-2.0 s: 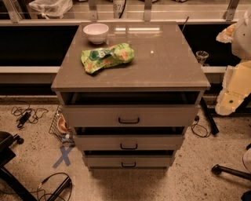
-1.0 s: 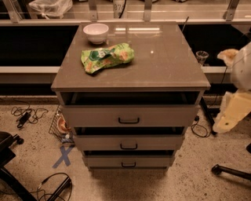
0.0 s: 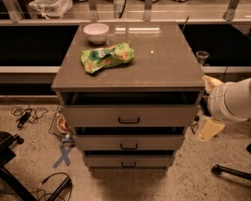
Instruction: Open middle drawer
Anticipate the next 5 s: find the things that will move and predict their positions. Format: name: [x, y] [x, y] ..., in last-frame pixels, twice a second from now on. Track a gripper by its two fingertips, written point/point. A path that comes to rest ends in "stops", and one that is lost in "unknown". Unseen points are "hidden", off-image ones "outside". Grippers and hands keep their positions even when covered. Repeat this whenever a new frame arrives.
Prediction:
robot gripper: [203, 78]/[199, 139] [202, 79]/[196, 140] [194, 102]/[191, 160] [187, 123]/[186, 177] [180, 126]/[181, 177] [173, 129]/[175, 176] [169, 128]/[174, 174] [164, 126]/[172, 168] [161, 127]/[171, 168] [160, 131]/[171, 170] [158, 144]/[169, 174]

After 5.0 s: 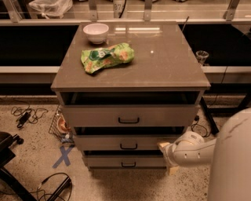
robot gripper: [158, 144]/[169, 174] [158, 141]/[172, 178] [155, 136]/[169, 174] [152, 132]/[165, 170] [149, 131]/[162, 169] [148, 131]/[159, 166] [147, 133]/[153, 158] [148, 135]/[152, 151] [148, 136]/[152, 150] stops

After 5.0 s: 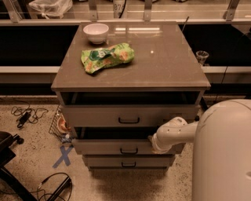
robot gripper: [149, 137]/[153, 151] [149, 137]/[153, 150] [149, 138]/[153, 150] [150, 139]/[153, 152] [150, 139]/[156, 162] [149, 132]/[160, 167] [149, 133]/[159, 165] [154, 141]/[159, 164] [158, 145]/[160, 160] stops

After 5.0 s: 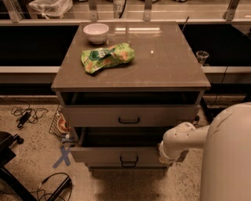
grey drawer with black handle: [129, 147] [129, 147] [129, 147] [129, 148] [129, 149] [129, 150] [129, 150] [129, 151] [129, 152] [129, 153] [129, 155]
robot gripper: [158, 145]/[160, 160] [158, 145]/[160, 160] [158, 146]/[160, 160] [159, 147]/[160, 160] [159, 148]/[160, 159] [159, 150]/[161, 161] [159, 150]/[161, 162] [159, 151]/[161, 163] [159, 154]/[161, 165] [159, 158]/[162, 168] [159, 161]/[162, 172]

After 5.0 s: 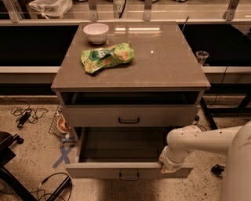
grey drawer with black handle: [129, 155] [129, 157] [129, 157] [129, 159] stops
robot gripper: [159, 161]/[162, 172] [160, 165]/[163, 176] [160, 165]/[163, 177] [161, 169]/[164, 180] [161, 170]/[165, 183] [160, 171]/[165, 185] [157, 157]/[174, 199] [157, 156]/[174, 196] [156, 151]/[172, 188] [162, 150]/[168, 166] [169, 148]/[170, 154]

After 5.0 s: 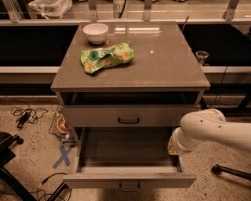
grey drawer with black handle: [129, 160] [129, 160] [129, 160] [129, 160] [129, 160] [129, 161] [129, 162] [129, 165] [129, 168] stops
robot gripper: [169, 148]/[170, 154] [167, 149]/[168, 154] [165, 152]/[166, 156] [157, 156]/[158, 161] [153, 160]/[155, 164] [153, 164]/[155, 168] [155, 171]/[158, 176] [156, 178]/[159, 183] [156, 182]/[159, 187] [156, 184]/[159, 190] [156, 182]/[159, 191]

